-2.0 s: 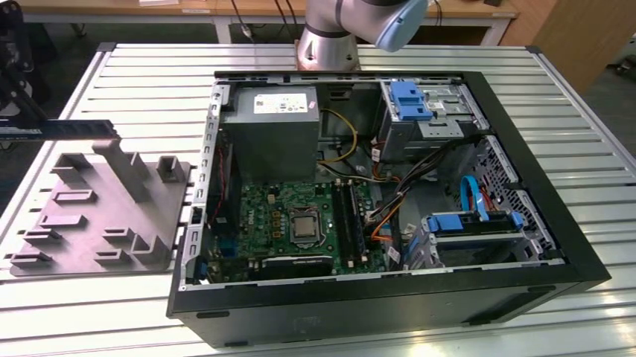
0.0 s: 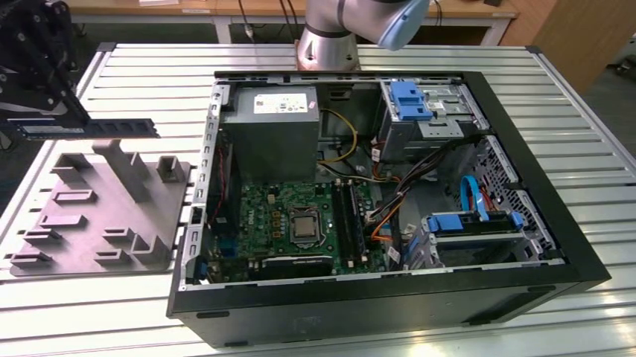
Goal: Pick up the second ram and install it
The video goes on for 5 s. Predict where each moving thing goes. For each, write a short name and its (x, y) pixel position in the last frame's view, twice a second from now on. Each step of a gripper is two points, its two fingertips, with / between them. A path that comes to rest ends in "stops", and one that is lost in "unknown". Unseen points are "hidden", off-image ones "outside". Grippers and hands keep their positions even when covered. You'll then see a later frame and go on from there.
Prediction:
blue RAM stick: (84, 129) (98, 129) (112, 128) (129, 128) (146, 128) (163, 129) (183, 130) (204, 131) (227, 131) (249, 132) (266, 132)
gripper: (82, 137)/(81, 139) (96, 137)/(96, 138) (112, 136)/(112, 137) (129, 135)/(129, 137) (145, 135)/(145, 137) (162, 137)/(161, 138) (182, 137)/(182, 138) (204, 138)/(203, 139) (225, 138)/(225, 139) (245, 138)/(244, 139) (265, 138)/(265, 139)

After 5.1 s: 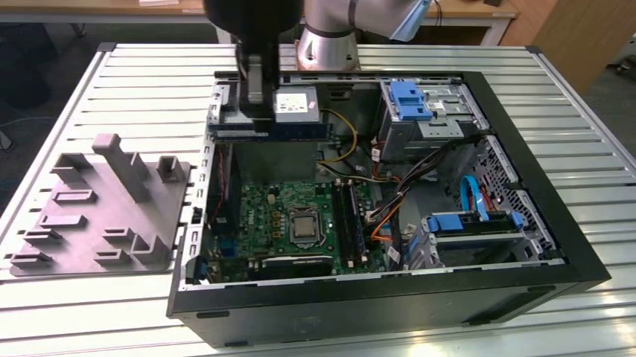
blue RAM stick: (269, 132) (288, 133) (303, 135) (312, 139) (316, 143) (318, 147) (320, 150) (320, 153) (319, 156) (319, 160) (319, 163)
gripper: (269, 138)/(269, 139) (289, 139)/(289, 140) (302, 141)/(302, 142) (310, 144)/(310, 145) (316, 148)/(316, 149) (318, 151)/(318, 153) (318, 155)/(318, 156) (318, 158)/(318, 159) (318, 161)/(318, 162) (318, 164)/(318, 165) (318, 166)/(318, 167)

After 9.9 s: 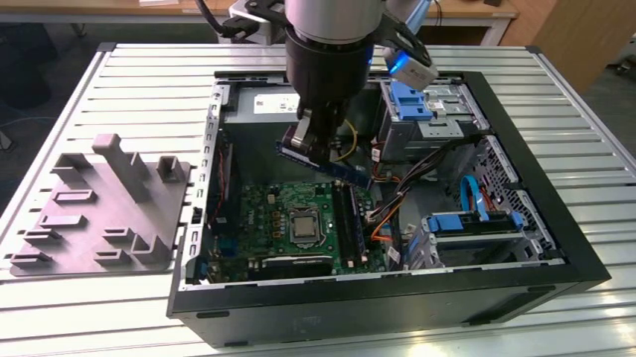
blue RAM stick: (322, 166) (322, 167) (323, 168) (323, 169) (323, 170) (324, 172) (324, 173) stops

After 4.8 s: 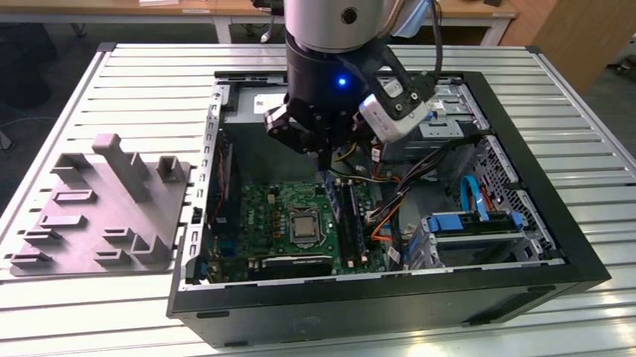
blue RAM stick: (325, 178) (325, 178) (325, 178) (325, 178) (327, 178) (331, 180) (333, 182) (332, 185) (332, 188) (333, 191) (334, 194)
gripper: (325, 172)/(324, 172) (326, 173)/(324, 173) (326, 173)/(325, 173) (326, 173)/(325, 173) (328, 173)/(326, 173) (333, 173)/(331, 174) (333, 175)/(332, 175) (333, 178)/(332, 178) (333, 181)/(332, 181) (333, 184)/(332, 184) (335, 186)/(334, 186)

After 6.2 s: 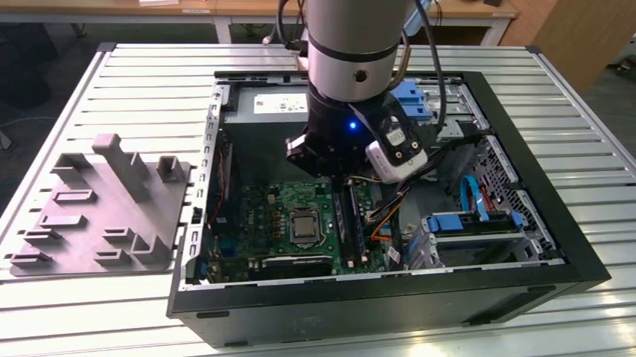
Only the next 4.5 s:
blue RAM stick: (338, 200) (337, 204) (337, 207) (337, 209) (337, 210) stops
gripper: (339, 193)/(338, 193) (339, 197)/(337, 197) (338, 201)/(337, 201) (338, 204)/(337, 204) (338, 204)/(337, 204) (338, 204)/(337, 205) (338, 206)/(336, 206) (338, 206)/(336, 206) (341, 206)/(339, 206) (343, 207)/(342, 207)

